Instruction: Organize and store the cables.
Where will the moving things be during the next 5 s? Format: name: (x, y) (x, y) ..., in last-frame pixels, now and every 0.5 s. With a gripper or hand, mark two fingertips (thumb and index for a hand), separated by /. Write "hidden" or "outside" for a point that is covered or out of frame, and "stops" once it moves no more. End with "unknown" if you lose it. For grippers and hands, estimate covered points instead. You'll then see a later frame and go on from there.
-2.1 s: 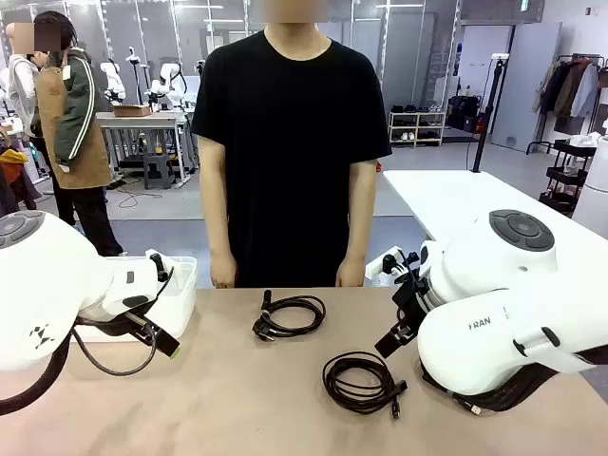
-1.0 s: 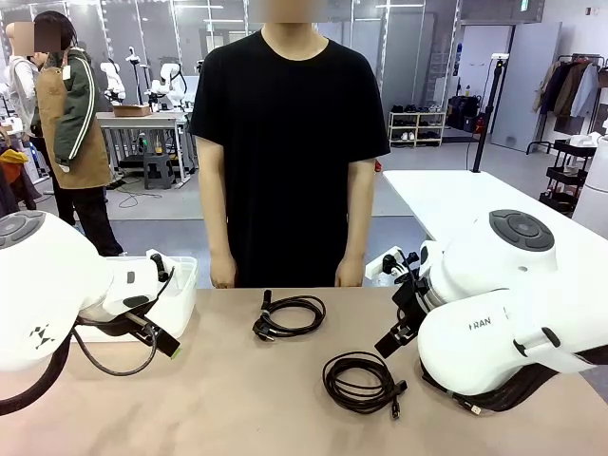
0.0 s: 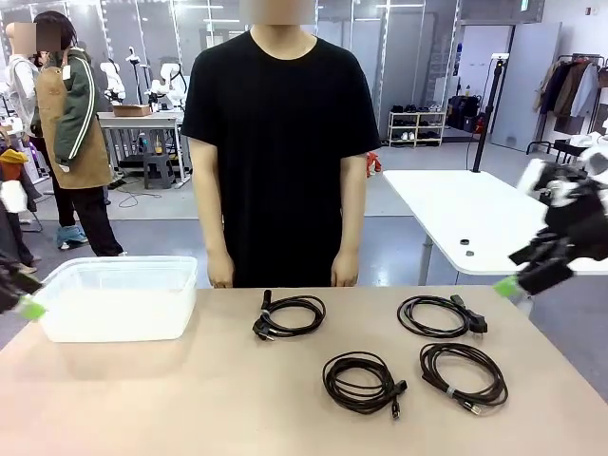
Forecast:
coiled black power cable: (441, 316) (441, 316) (441, 316) (424, 295) (396, 259) (368, 224) (373, 200) (393, 185) (403, 185) (411, 190) (411, 195)
small gray cable tie: (465, 242) (465, 242) (465, 242) (465, 242) (465, 242) (465, 242) (465, 242) (465, 242) (465, 242) (465, 242) (447, 224)
hand on the left: (230, 286)/(223, 292) (249, 286)/(242, 291) (268, 286)/(261, 290) (295, 274)/(289, 280) (327, 254)/(324, 263) (359, 235)/(358, 246) (391, 187)/(401, 197) (415, 170)/(421, 178) (433, 184)/(437, 194) (451, 215)/(454, 223) (440, 212)/(443, 218)
hand on the right: (333, 284)/(341, 288) (383, 296)/(396, 296) (432, 308)/(452, 304) (435, 290)/(454, 287) (406, 251)/(421, 252) (376, 213)/(388, 217) (380, 185)/(391, 189) (400, 168)/(412, 168) (409, 170)/(422, 171) (414, 176)/(427, 178) (412, 177)/(423, 181)
robot's left gripper: (36, 317)/(35, 291) outside outside outside outside outside outside outside (129, 276)/(110, 261) (208, 281)/(177, 269) (233, 281)/(198, 271)
robot's right gripper: (519, 263)/(506, 289) outside outside stops

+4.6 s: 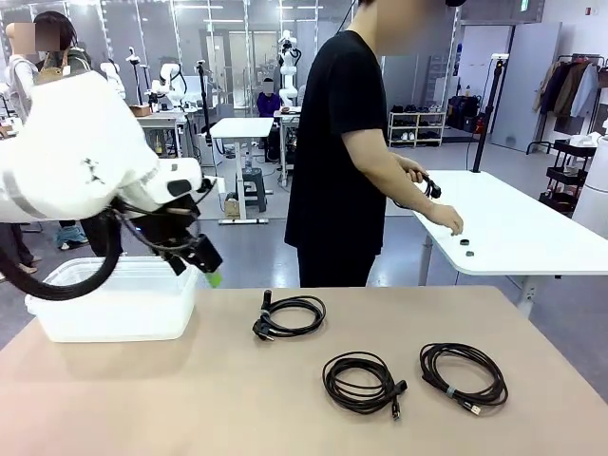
coiled black power cable: (290, 316) (290, 316) (290, 316) (290, 316) (290, 316) (290, 316) (290, 316) (290, 316) (281, 302) (271, 283) (225, 279)
coiled black power cable: (413, 191) (411, 196) (408, 200) (380, 199) (333, 194) (305, 191) (305, 191) (305, 191) (312, 189) (321, 187) (326, 186)
small gray cable tie: (465, 242) (442, 219) (419, 196) (381, 183) (332, 177) (302, 173) (302, 174) (301, 175) (312, 171) (326, 167) (331, 167)
hand on the left: (455, 228)/(460, 233) (436, 208)/(439, 215) (417, 188)/(418, 196) (379, 177)/(379, 186) (328, 173)/(328, 181) (297, 170)/(298, 178) (297, 171)/(298, 179) (297, 172)/(298, 180) (308, 166)/(310, 174) (320, 159)/(326, 166) (325, 157)/(332, 165)
hand on the right: (414, 177)/(427, 178) (412, 177)/(422, 182) (409, 178)/(417, 186) (380, 176)/(386, 185) (333, 171)/(337, 180) (304, 168)/(308, 177) (305, 168)/(309, 177) (305, 168)/(310, 176) (316, 167)/(320, 176) (330, 166)/(331, 176) (336, 167)/(337, 176)
robot's left gripper: (219, 280)/(186, 268) (233, 281)/(198, 271) (235, 283)/(200, 273) (271, 299)/(232, 296) (281, 309)/(243, 308) (286, 314)/(250, 314) (275, 321)/(260, 321) (267, 319)/(266, 319) (269, 315)/(263, 316) (252, 277)/(245, 278) (207, 265)/(199, 264)

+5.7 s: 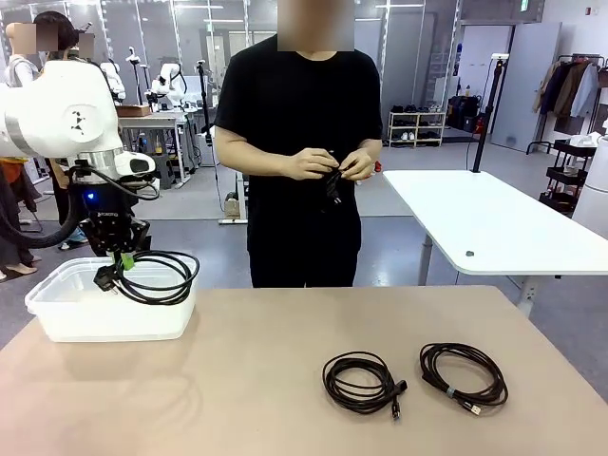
coiled black power cable: (148, 277) (140, 275) (132, 272) (129, 278) (130, 291) (130, 303) stops
coiled black power cable: (333, 185) (331, 183) (329, 181) (330, 182) (333, 183) (336, 185) (335, 180) (335, 179) (343, 185) (357, 194) (352, 218)
small gray cable tie: (336, 168) (335, 164) (333, 159) (334, 159) (337, 160) (340, 161) (342, 158) (344, 160) (352, 168) (364, 181) hidden
hand on the left: (330, 157)/(337, 165) (331, 153)/(337, 162) (332, 150)/(336, 158) (334, 150)/(337, 159) (335, 153)/(338, 162) (337, 156)/(340, 166) (335, 158)/(339, 160) (335, 160)/(340, 158) (346, 163)/(350, 168) (360, 178)/(361, 186) (348, 215)/(349, 226)
hand on the right: (341, 167)/(343, 176) (340, 162)/(340, 171) (339, 157)/(337, 166) (338, 154)/(337, 163) (338, 153)/(339, 162) (337, 151)/(342, 160) (342, 152)/(345, 160) (346, 155)/(347, 163) (353, 162)/(353, 172) (365, 177)/(365, 187) (358, 209)/(364, 218)
robot's left gripper: (128, 267)/(120, 266) (128, 268)/(120, 267) (122, 264)/(116, 263) (103, 264)/(97, 263) (114, 287)/(108, 287) (118, 290)/(92, 290) (118, 285)/(86, 285) (118, 285)/(82, 286) (114, 271)/(79, 272) (78, 265)/(52, 264) (34, 306)/(23, 281)

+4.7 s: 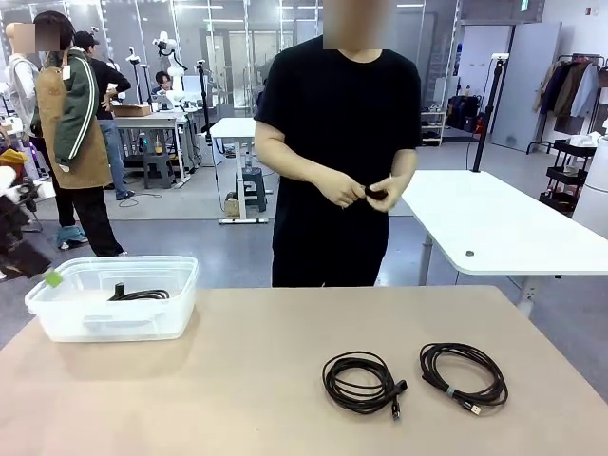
coiled black power cable: (363, 199) (345, 231) (327, 268) (309, 306) (298, 329) stops
small gray cable tie: (366, 192) hidden hidden hidden (302, 344) stops
hand on the left: (362, 190)/(364, 197) (338, 232)/(338, 245) (313, 274)/(326, 285) (289, 317)/(318, 324) (279, 334)/(312, 339) (294, 313)/(310, 318) (309, 293)/(308, 298) outside outside outside outside
hand on the right: (371, 187)/(368, 199) (349, 223)/(361, 232) (357, 240)/(368, 248) (373, 252)/(377, 261) (386, 261)/(387, 270) (395, 266)/(397, 274) (405, 272)/(407, 278) (406, 274)/(409, 279) (402, 274)/(404, 279) (390, 274)/(393, 280) (374, 268)/(379, 273)
robot's left gripper: (52, 286)/(34, 275) (41, 308)/(29, 281) (48, 308)/(35, 283) (47, 307)/(34, 283) (46, 308)/(33, 283) (52, 304)/(40, 278) (131, 282)/(130, 245) (210, 291)/(215, 251) (250, 311)/(257, 274) (283, 331)/(289, 300) (295, 338)/(299, 311)

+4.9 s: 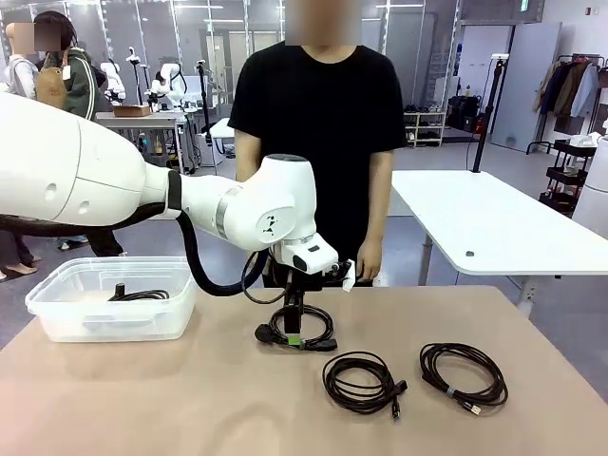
coiled black power cable: (298, 329) (298, 329) (298, 329) (298, 329) (298, 329) (298, 329) (298, 329) (289, 318) (266, 289) (251, 288) (254, 289)
small gray cable tie: (469, 254) (469, 254) (469, 254) (461, 252) (447, 250) hidden hidden hidden hidden hidden hidden
hand on the left: outside (257, 269)/(249, 276) (273, 275)/(268, 280) outside outside outside outside outside (248, 261)/(241, 266) outside (274, 276)/(267, 279)
hand on the right: (358, 275)/(362, 281) (436, 239)/(449, 238) (459, 248)/(472, 247) (457, 250)/(465, 252) (428, 251)/(435, 254) (391, 260)/(395, 266) (360, 271)/(366, 269) (347, 267)/(353, 268) (349, 265)/(356, 266) (347, 267)/(353, 269) (365, 276)/(371, 279)
robot's left gripper: (295, 339)/(299, 311) (296, 338)/(299, 311) (297, 338)/(300, 311) (300, 350)/(301, 323) (301, 351)/(302, 325) (304, 343)/(304, 341) (303, 346)/(303, 344) (303, 342)/(303, 338) (269, 297)/(271, 293) (241, 300)/(244, 295) (249, 299)/(252, 295)

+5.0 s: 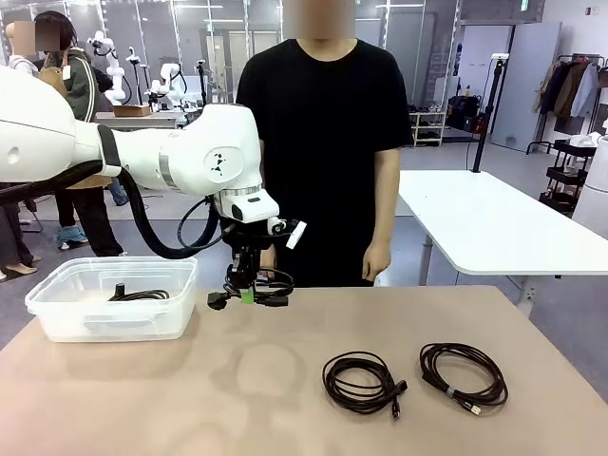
coiled black power cable: (254, 289) (245, 279) (184, 258) (126, 252) (110, 273) (120, 290) (126, 298) stops
coiled black USB cable: (362, 384) (362, 384) (362, 384) (361, 383) (360, 363) (347, 308) (318, 248) (300, 212) (298, 199) (301, 195) (306, 193)
hand on the left: (274, 276)/(267, 279) (287, 281)/(280, 286) (292, 272)/(285, 279) (294, 261)/(288, 268) (291, 260)/(286, 265) (290, 254)/(288, 265) (301, 219)/(303, 245) (300, 196)/(304, 223) (299, 191)/(301, 211) (300, 191)/(302, 209) (298, 190)/(304, 207)
hand on the right: (365, 276)/(371, 279) (384, 283)/(391, 285) (384, 307)/(402, 317) (379, 346)/(403, 363) (373, 363)/(390, 379) (356, 314)/(366, 328) (328, 245)/(336, 262) (308, 204)/(314, 221) (305, 194)/(306, 205) (310, 185)/(310, 199) (314, 173)/(318, 194)
robot's left gripper: (249, 299)/(252, 295) (246, 294)/(249, 290) (178, 251)/(182, 248) (106, 257)/(111, 253) (99, 283)/(102, 280) (106, 296)/(116, 284) (100, 287)/(113, 271) (95, 283)/(109, 264) (96, 283)/(110, 265) (96, 283)/(110, 265) (79, 270)/(83, 252)

